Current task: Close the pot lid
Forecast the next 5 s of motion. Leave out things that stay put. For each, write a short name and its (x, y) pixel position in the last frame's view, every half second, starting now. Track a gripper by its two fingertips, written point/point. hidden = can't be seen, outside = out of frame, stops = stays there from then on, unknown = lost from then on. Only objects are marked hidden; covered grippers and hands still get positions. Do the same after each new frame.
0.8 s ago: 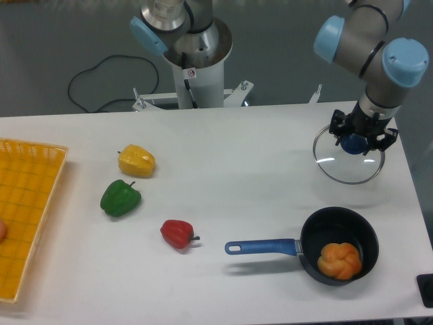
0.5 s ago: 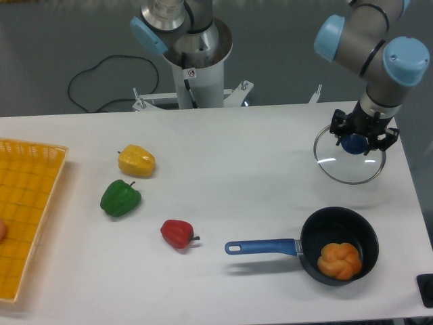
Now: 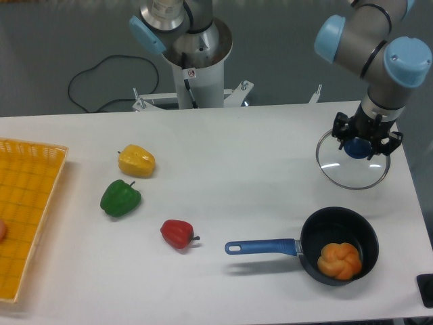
glass lid with blue knob: (353, 158) (348, 171) (346, 188) (348, 210) (349, 226) (348, 236) (343, 238) (341, 239) (341, 242) stops
gripper: (362, 157)/(346, 151) (355, 163)/(339, 156) (355, 186)/(338, 179) (357, 211)/(339, 205) (359, 222)/(342, 217) (357, 231)/(339, 226) (354, 236)/(337, 230) (348, 235)/(331, 229) (350, 237)/(333, 232) (351, 240)/(334, 235) (351, 241)/(334, 235)

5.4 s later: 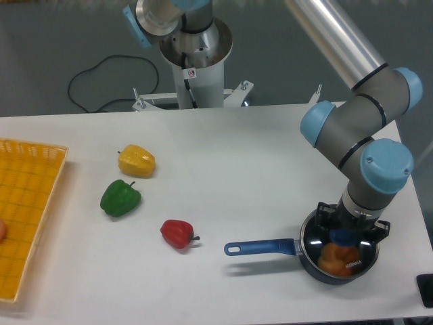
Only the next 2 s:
gripper: (349, 241)/(332, 235) (350, 240)/(331, 234) (361, 244)/(323, 232) (356, 225)/(316, 212) (357, 189)/(318, 176)

